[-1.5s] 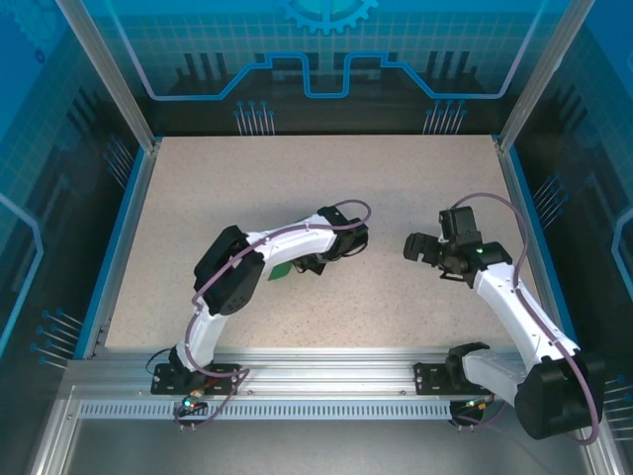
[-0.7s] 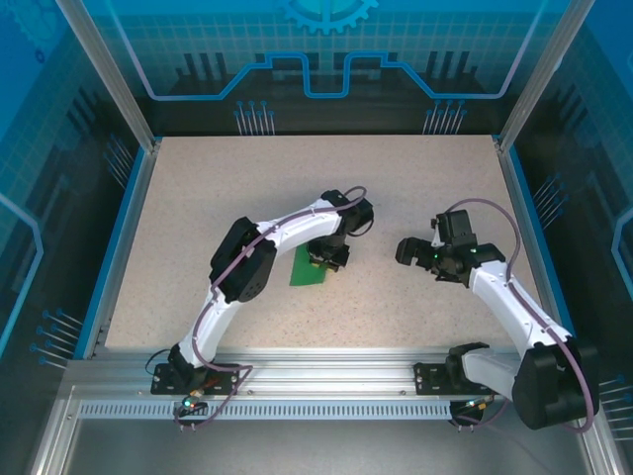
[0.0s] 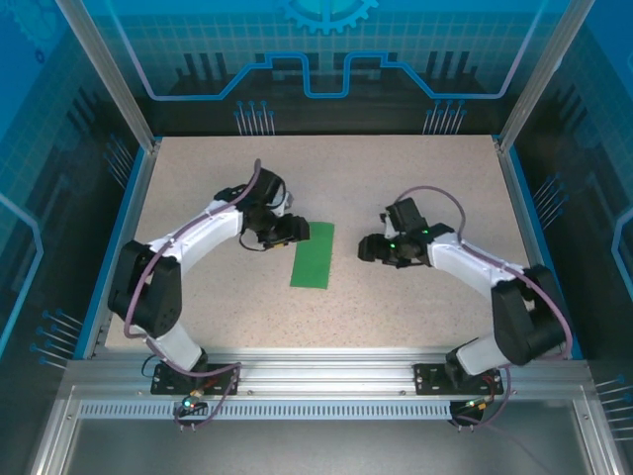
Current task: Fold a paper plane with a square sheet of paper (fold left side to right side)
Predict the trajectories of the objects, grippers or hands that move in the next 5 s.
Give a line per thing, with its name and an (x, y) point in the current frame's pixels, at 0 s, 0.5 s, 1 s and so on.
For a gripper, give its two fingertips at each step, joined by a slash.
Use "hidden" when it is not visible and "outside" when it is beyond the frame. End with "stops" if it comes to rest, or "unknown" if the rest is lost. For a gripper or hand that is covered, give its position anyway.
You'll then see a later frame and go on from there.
robot's left gripper: (288, 243)/(307, 239) (284, 254)/(300, 245) (284, 256)/(301, 246) (285, 259)/(302, 250) (290, 264)/(306, 255) (292, 265)/(307, 257) (298, 263)/(306, 259) (303, 260)/(303, 260) stops
robot's right gripper: (363, 253)/(383, 257) (331, 232)/(339, 234) (322, 229)/(330, 231) (324, 235)/(330, 236) (324, 235)/(330, 235) (323, 235)/(328, 235) (322, 236)/(328, 236) (320, 234)/(333, 233) (317, 263)/(339, 248) (305, 293)/(323, 269) (304, 283)/(313, 270)

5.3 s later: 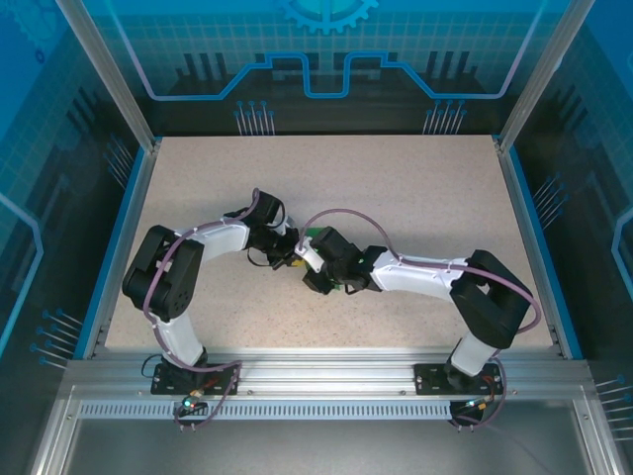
robot's left gripper: (308, 260)/(308, 260) (306, 262)/(308, 261) (297, 243)/(303, 239) (325, 242)/(328, 241) (327, 247)/(328, 247) stops
robot's right gripper: (309, 278)/(313, 272) (312, 277)/(312, 277) (317, 278)/(317, 278) (314, 278)/(314, 278) (324, 277)/(324, 277) (333, 269)/(333, 269) (339, 267)/(339, 267) stops

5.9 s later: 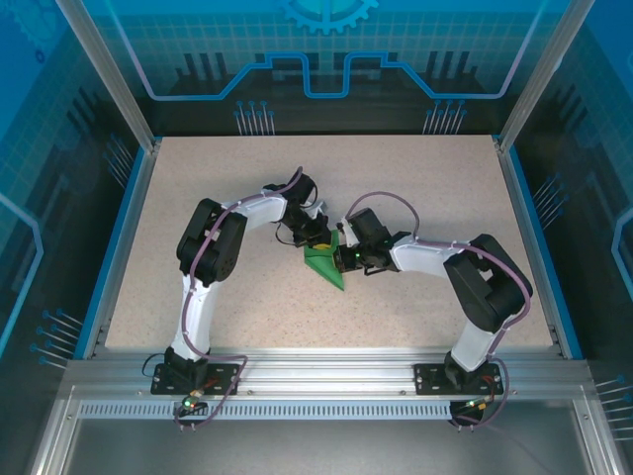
robot's left gripper: (329, 248)/(329, 248) (329, 248)/(329, 248) (328, 248)/(330, 247) (312, 230)/(315, 229) (315, 257)/(316, 256) (322, 265)/(323, 265) (320, 268)/(321, 268) (317, 271)/(318, 271) stops
robot's right gripper: (337, 260)/(337, 260) (338, 264)/(338, 264) (338, 265)/(338, 265) (338, 266)/(338, 266) (337, 266)/(337, 266) (337, 266)/(337, 266) (337, 266)/(337, 266) (337, 266)/(337, 266) (336, 265)/(337, 265) (337, 260)/(337, 260) (324, 281)/(324, 281)

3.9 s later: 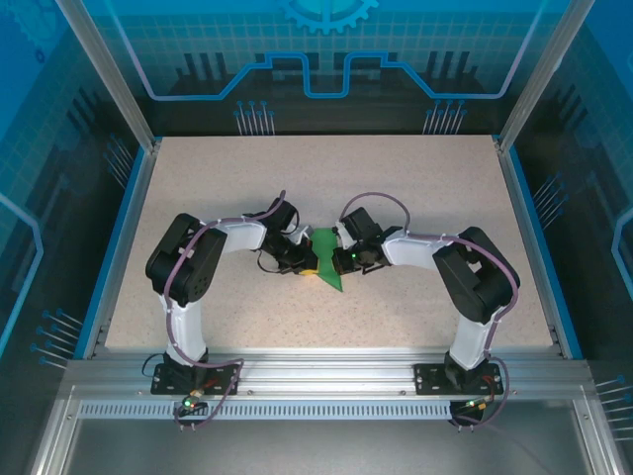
robot's right gripper: (337, 265)/(337, 265) (338, 259)/(339, 259) (324, 280)/(324, 280) (326, 280)/(326, 280) (329, 284)/(329, 284) (332, 286)/(332, 286) (337, 289)/(337, 289) (346, 292)/(346, 292) (340, 283)/(340, 283) stops

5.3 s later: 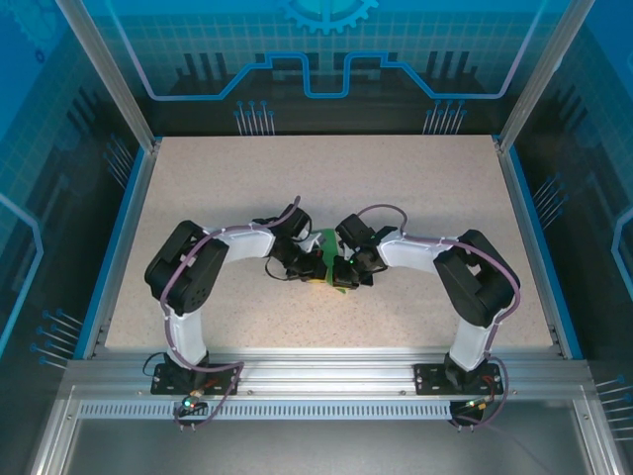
robot's left gripper: (325, 280)/(325, 280) (324, 279)/(324, 279) (312, 270)/(312, 270) (301, 264)/(301, 264) (279, 255)/(289, 251) (284, 262)/(296, 255) (295, 263)/(306, 257) (303, 257)/(311, 252) (310, 251)/(316, 247) (308, 253)/(315, 249) (299, 256)/(312, 249)
robot's right gripper: (338, 286)/(338, 286) (338, 286)/(338, 286) (339, 287)/(339, 287) (338, 286)/(338, 286) (328, 266)/(341, 265) (321, 260)/(327, 259) (326, 258)/(326, 258) (326, 257)/(337, 255) (313, 274)/(325, 267) (317, 273)/(324, 269) (320, 270)/(321, 269)

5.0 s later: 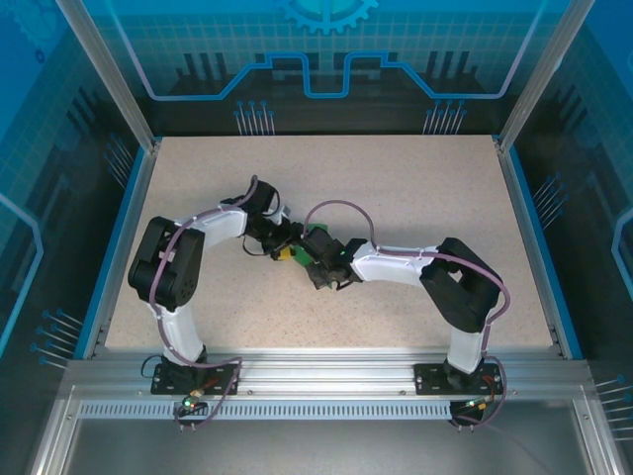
robot's left gripper: (295, 254)/(309, 245) (280, 236)/(293, 225) (293, 257)/(301, 251) (306, 264)/(313, 259) (310, 262)/(318, 256) stops
robot's right gripper: (320, 271)/(321, 270) (323, 280)/(323, 280) (328, 280)/(328, 280) (326, 278)/(326, 278) (326, 279)/(326, 279) (323, 280)/(329, 280) (319, 263)/(327, 264) (320, 264)/(323, 264) (326, 264)/(326, 264) (333, 263)/(333, 263) (335, 264)/(335, 264)

